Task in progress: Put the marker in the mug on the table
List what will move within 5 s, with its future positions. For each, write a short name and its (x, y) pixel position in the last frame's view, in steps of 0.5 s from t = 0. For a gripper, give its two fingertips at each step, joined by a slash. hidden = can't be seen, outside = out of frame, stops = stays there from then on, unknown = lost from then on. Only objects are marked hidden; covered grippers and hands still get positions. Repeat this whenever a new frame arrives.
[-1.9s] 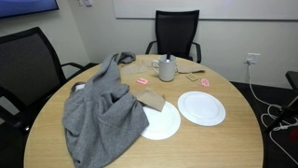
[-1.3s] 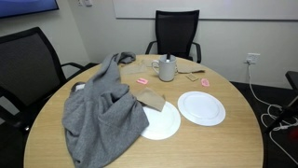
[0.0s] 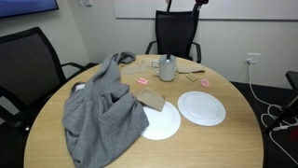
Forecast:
white marker with black cap: (168, 63) (168, 63) (168, 63) (168, 63) (168, 63) (168, 63) (168, 63) (168, 63) (168, 63) (170, 51) (173, 38)
gripper: (191, 15)/(169, 11) (187, 25)/(166, 24) (183, 33)/(164, 33) (183, 40)/(166, 40) (184, 44)/(167, 45) (182, 48)/(167, 48) (181, 52)/(166, 52) (177, 53)/(165, 53) (171, 53)/(168, 53) (168, 50)/(164, 49) (174, 28)/(169, 28)

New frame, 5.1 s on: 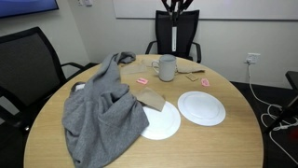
white marker with black cap: (174, 34) (186, 30) (198, 26) (205, 28) (209, 35) (211, 41) (203, 50) (196, 59) (189, 67) (185, 75) (180, 78)
gripper: (177, 19)/(172, 19) outside outside (201, 12)/(201, 14) (203, 26)/(205, 28) (202, 28)/(205, 30) (196, 40)/(199, 42) (185, 52)/(188, 54) (181, 63)/(184, 65) (177, 71)/(179, 74) (172, 75)/(175, 78)

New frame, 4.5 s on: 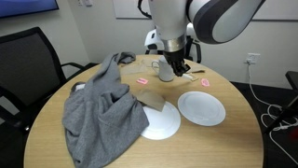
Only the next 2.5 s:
white marker with black cap: (184, 76) (180, 78) (175, 80) (172, 82) stops
gripper: (176, 72)/(179, 74) (172, 76)/(175, 78) (170, 77)/(175, 82) (163, 66)/(175, 78) (165, 50)/(179, 63) (176, 35)/(192, 50)

